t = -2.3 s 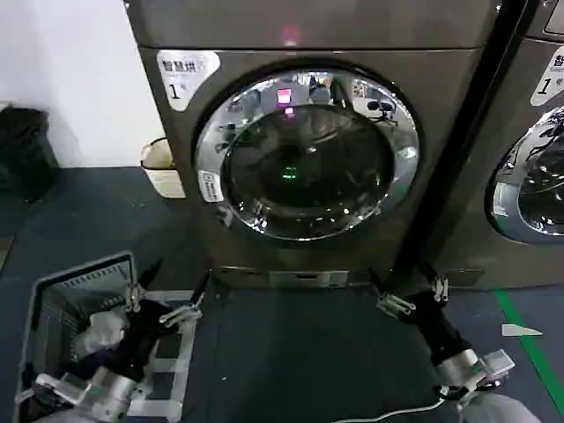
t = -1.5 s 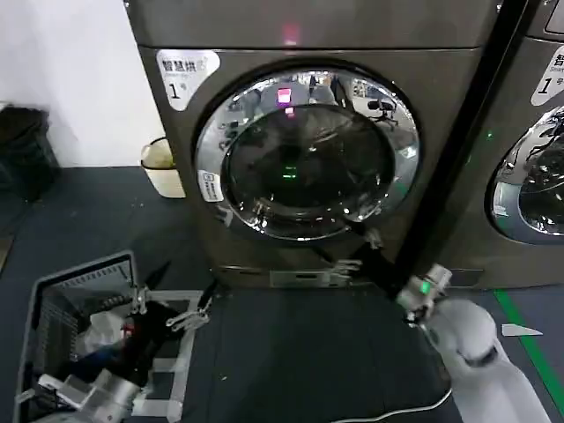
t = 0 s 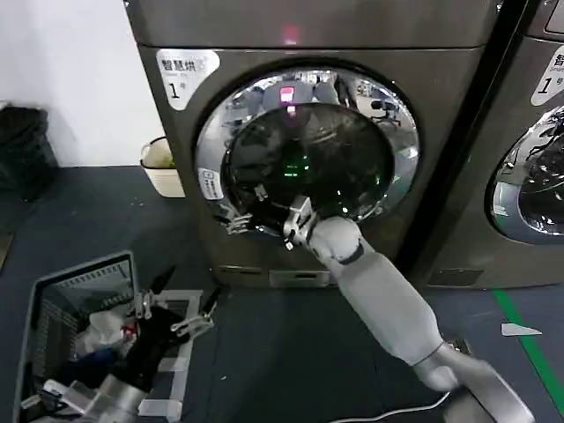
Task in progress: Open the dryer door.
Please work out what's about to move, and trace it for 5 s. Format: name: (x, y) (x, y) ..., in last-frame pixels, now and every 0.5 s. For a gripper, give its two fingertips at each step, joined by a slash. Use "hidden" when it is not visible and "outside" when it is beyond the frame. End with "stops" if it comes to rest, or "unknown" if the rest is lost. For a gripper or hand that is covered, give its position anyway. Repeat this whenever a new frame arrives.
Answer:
round chrome and glass dryer door: (307, 154) (307, 154) (306, 158) (306, 167) (308, 179) (313, 192) (320, 201) (322, 204) (326, 209) (340, 221) (380, 239)
left gripper: (175, 266)/(219, 286) (174, 267)/(219, 286) (170, 266)/(217, 282) (158, 261)/(205, 275) (146, 252)/(190, 267) (137, 238)/(176, 253) (145, 214)/(177, 226) (189, 211)/(218, 235) (232, 211)/(257, 246) (271, 225)/(289, 263) (315, 239)/(334, 278)
right gripper: (212, 217)/(236, 185) (200, 221)/(226, 187) (191, 231)/(218, 192) (197, 255)/(220, 210) (215, 286)/(231, 236) (239, 321)/(246, 264) (266, 341)/(267, 280) (302, 338)/(301, 281) (346, 326)/(348, 274) (405, 286)/(427, 240) outside

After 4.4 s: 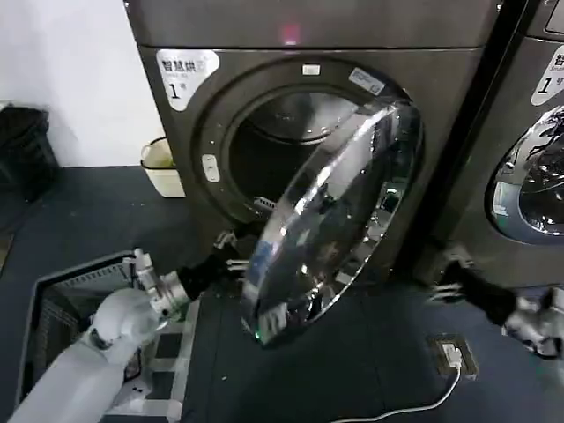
round chrome and glass dryer door: (332, 218) (372, 236) (418, 253) (482, 262) (508, 244) (519, 220) (515, 207) (513, 203) stops
left gripper: (263, 222)/(280, 260) (306, 236)/(325, 275) (354, 248)/(375, 288) (417, 248)/(439, 292) (465, 236)/(493, 281) (477, 220)/(507, 266) (463, 208)/(488, 254) (468, 206)/(501, 248) (457, 205)/(489, 251) (383, 209)/(409, 255) (287, 227)/(308, 271)

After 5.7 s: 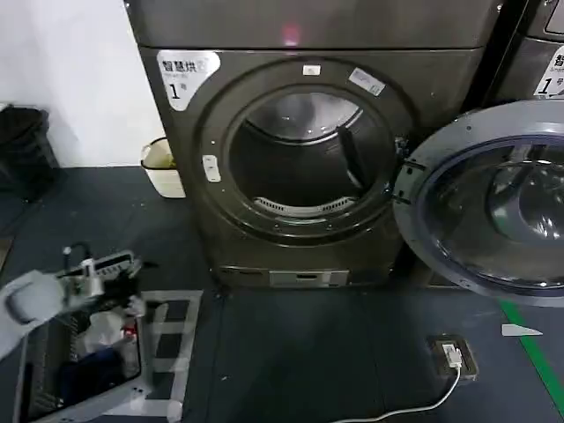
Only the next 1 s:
left gripper: (159, 264)/(163, 305) (123, 295)/(113, 344) (88, 304)/(75, 357)

